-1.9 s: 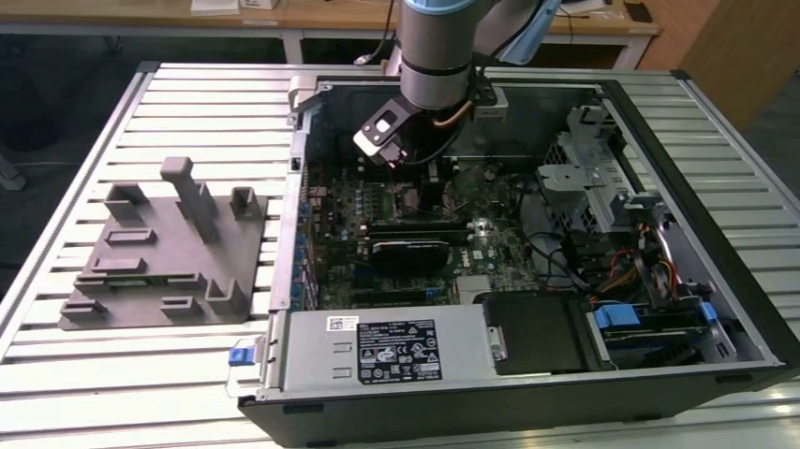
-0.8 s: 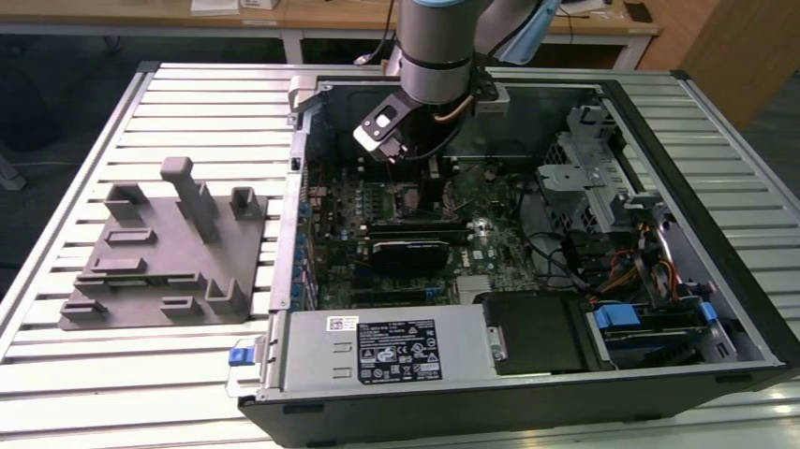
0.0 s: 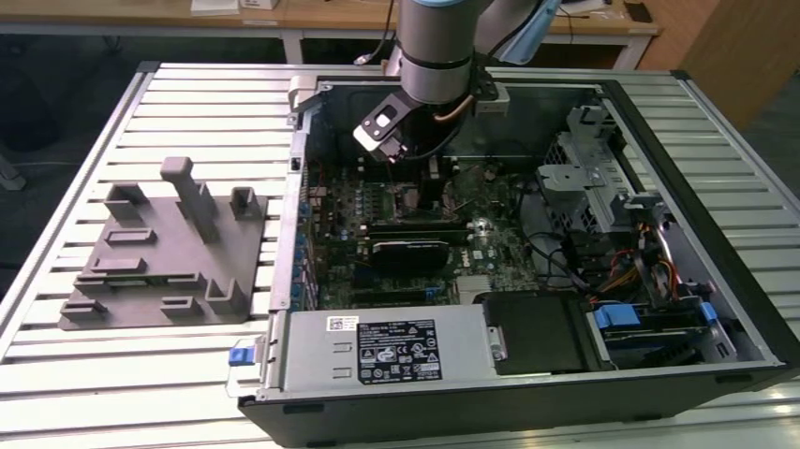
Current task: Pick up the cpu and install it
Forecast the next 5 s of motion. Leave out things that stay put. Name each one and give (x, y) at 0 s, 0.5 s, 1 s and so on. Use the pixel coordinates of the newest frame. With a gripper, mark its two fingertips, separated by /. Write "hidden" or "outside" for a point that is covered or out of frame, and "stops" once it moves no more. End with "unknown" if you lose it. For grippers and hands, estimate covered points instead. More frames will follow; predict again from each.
gripper: (426, 215)/(422, 190) (424, 202)/(424, 202) (424, 201)/(424, 201) (424, 201)/(424, 201) (424, 200)/(424, 200) (425, 197)/(424, 197) (425, 195)/(425, 194) (425, 192)/(425, 192) stops

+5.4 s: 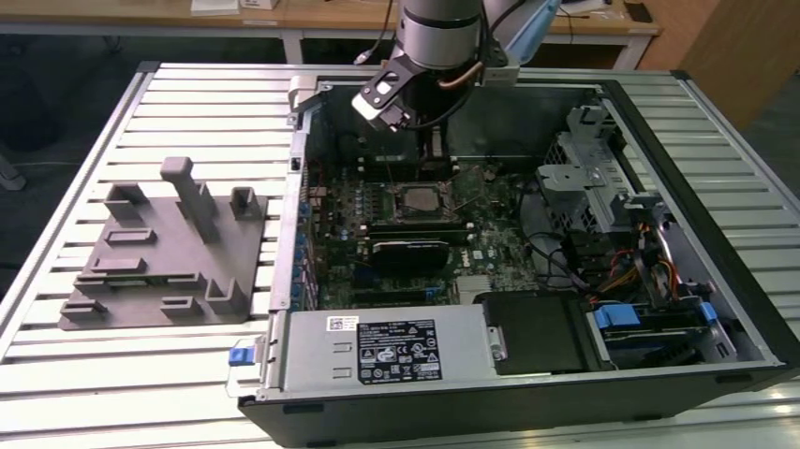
gripper: (426, 185)/(426, 185) (427, 183)/(427, 182) (427, 182)/(427, 182) (427, 182)/(427, 182) (430, 182)/(430, 182) (433, 182)/(433, 182) (437, 182)/(437, 181) (442, 182)/(441, 181) (446, 182)/(446, 181) (450, 181)/(450, 181) (455, 181)/(455, 181)

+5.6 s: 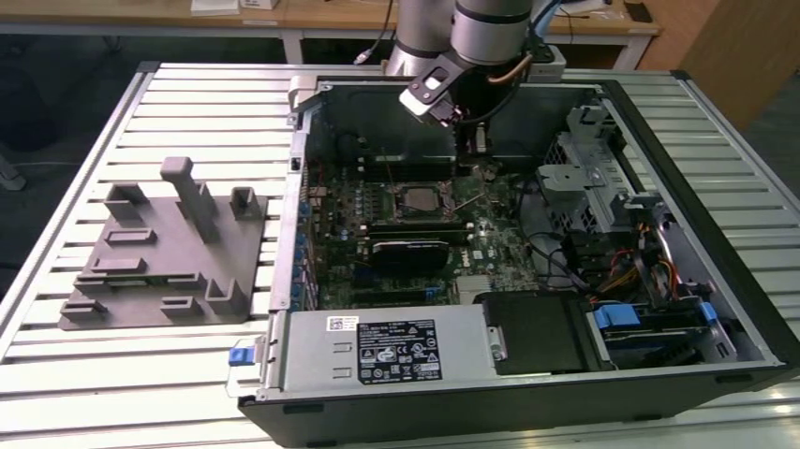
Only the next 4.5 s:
gripper: (461, 181)/(461, 181) (465, 181)/(465, 181) (471, 181)/(471, 180) (480, 180)/(480, 180) (487, 180)/(487, 180) (491, 180)/(491, 180) stops

